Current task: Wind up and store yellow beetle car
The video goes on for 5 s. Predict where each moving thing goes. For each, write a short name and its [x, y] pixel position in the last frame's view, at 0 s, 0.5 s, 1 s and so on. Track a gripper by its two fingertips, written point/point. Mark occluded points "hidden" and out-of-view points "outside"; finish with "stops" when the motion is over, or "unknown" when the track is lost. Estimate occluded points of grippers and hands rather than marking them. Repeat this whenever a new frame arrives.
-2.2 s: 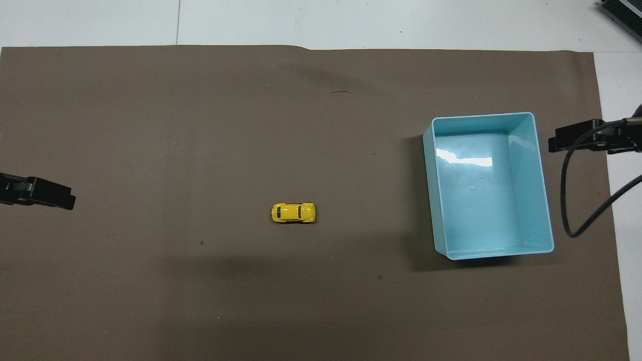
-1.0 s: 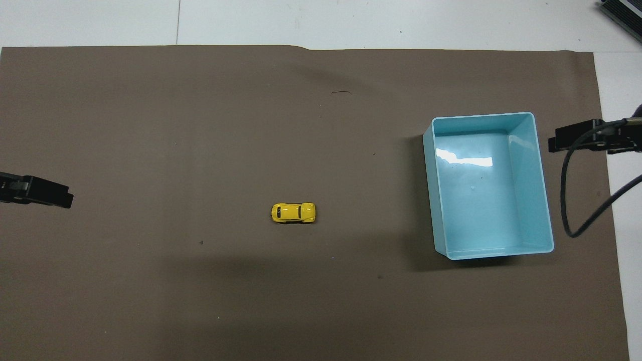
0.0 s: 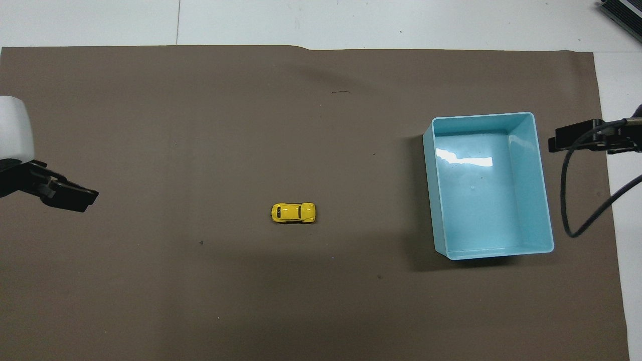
robot's left gripper: [93, 199]/[48, 168] [123, 211]/[95, 165] [172, 202]/[160, 156] [221, 207]/[215, 164] [267, 215]/[261, 177] [292, 227]/[285, 191] [299, 230]/[292, 196] [296, 221]/[293, 199] [294, 218]/[292, 201] [272, 212]/[270, 195] [242, 209]/[241, 192]

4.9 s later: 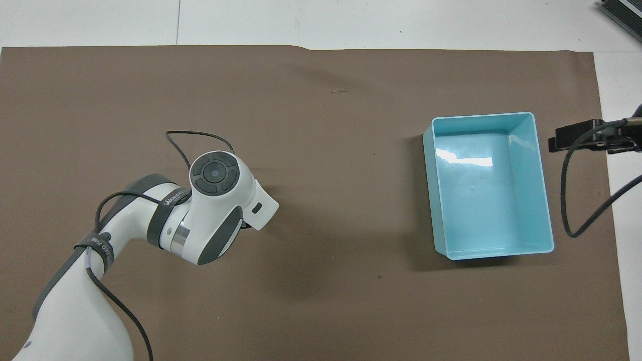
yellow beetle toy car: hidden [227, 199] [205, 199] [209, 199] [317, 206] [397, 211] [407, 211] stops
robot's left gripper: [250, 210]/[249, 193] [222, 207]/[221, 190] [200, 205]/[201, 188] [199, 208]/[200, 182] [196, 191]/[184, 156] [162, 152]/[126, 129] [112, 128]/[63, 119] [87, 144]/[33, 140] [82, 152]/[27, 153] [85, 158]/[31, 158] [85, 157]/[30, 158]
robot's right gripper: [609, 147]/[554, 145] [609, 147]/[554, 145] [609, 147]/[554, 145] [609, 147]/[554, 145] [609, 147]/[554, 145] [607, 147]/[552, 145] [596, 144]/[542, 153] [546, 152]/[507, 188] [506, 168]/[488, 219] [455, 180]/[453, 230] [439, 185]/[444, 230]

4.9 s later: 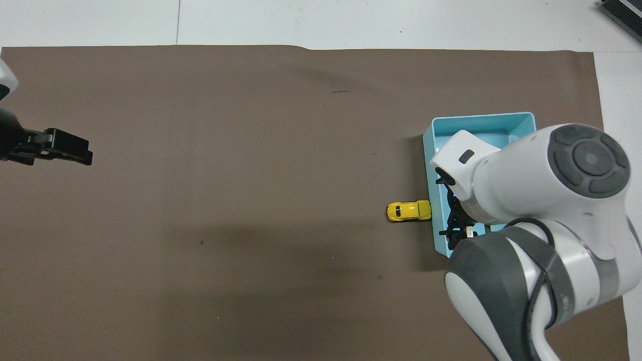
yellow beetle toy car: [409, 211] [409, 211] [409, 211] [409, 211] [409, 211] [409, 209] [399, 204] [400, 198] [440, 184] [472, 175] [482, 179]
robot's right gripper: [442, 184]/[445, 230] [434, 188]/[439, 231] [427, 192]/[432, 233] [409, 191]/[414, 227] [405, 192]/[409, 222] [404, 199]/[407, 217] [396, 196]/[399, 211] [392, 185]/[394, 201] [421, 171]/[423, 189] [477, 167]/[481, 184] [488, 177]/[491, 193]

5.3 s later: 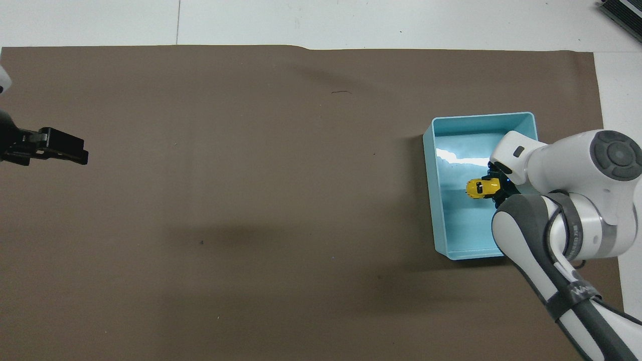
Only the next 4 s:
yellow beetle toy car: [490, 187] [482, 193] [476, 197] stops
robot's right gripper: [486, 179]/[489, 195] [479, 184]/[482, 200] [472, 186]/[476, 207] [481, 168]/[483, 205] [504, 142]/[491, 182] [535, 137]/[505, 174] [557, 141]/[513, 167] [568, 147]/[515, 157] [575, 151]/[522, 160]

